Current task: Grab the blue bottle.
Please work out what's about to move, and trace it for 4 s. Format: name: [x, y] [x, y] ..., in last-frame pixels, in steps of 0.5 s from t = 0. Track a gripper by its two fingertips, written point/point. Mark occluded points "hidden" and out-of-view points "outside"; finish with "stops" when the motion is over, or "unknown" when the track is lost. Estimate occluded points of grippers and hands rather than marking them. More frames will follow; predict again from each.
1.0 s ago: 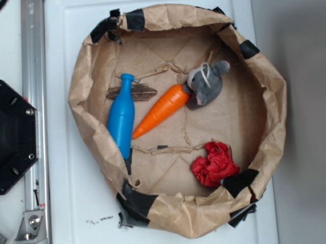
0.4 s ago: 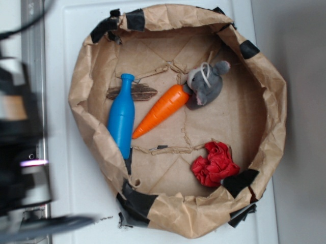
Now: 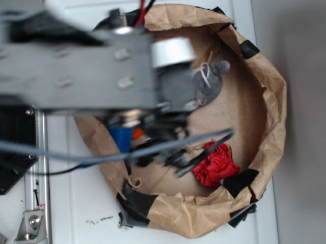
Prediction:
blue plastic bottle: [121, 118] [120, 120] [114, 130] [116, 132] [116, 132] [115, 131] [114, 131] [128, 125] [142, 119]
orange toy carrot: [163, 108] [163, 109] [164, 110] [167, 103] [167, 103] [167, 103] [167, 103] [171, 103] [174, 104]
grey plush animal: [205, 85] [205, 85] [205, 86] [225, 114] stops
brown wood piece: hidden hidden hidden hidden [130, 93] hidden hidden hidden [160, 88]
robot's right gripper: [124, 79]/[158, 125] [129, 101]/[164, 129] [121, 103]/[148, 130] [130, 95]/[144, 109] [154, 77]/[169, 88] [140, 109]/[177, 129] [106, 132]/[146, 155] [108, 142]/[142, 167] [126, 118]/[153, 145]

